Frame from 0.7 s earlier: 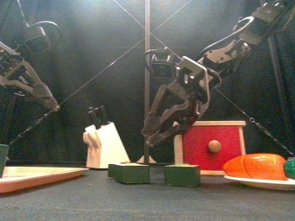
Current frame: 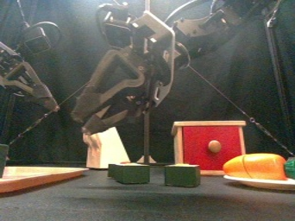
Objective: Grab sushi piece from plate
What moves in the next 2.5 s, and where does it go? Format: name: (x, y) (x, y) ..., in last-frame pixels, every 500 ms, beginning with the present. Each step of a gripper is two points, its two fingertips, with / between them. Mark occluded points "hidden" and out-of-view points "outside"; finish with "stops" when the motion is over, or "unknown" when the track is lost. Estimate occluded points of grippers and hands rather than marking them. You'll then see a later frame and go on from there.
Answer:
right gripper: (75, 119)/(85, 132) (14, 129)/(38, 140) (1, 143)/(10, 153) (0, 154)/(2, 161) (0, 161)/(3, 166) (0, 162)/(2, 166)

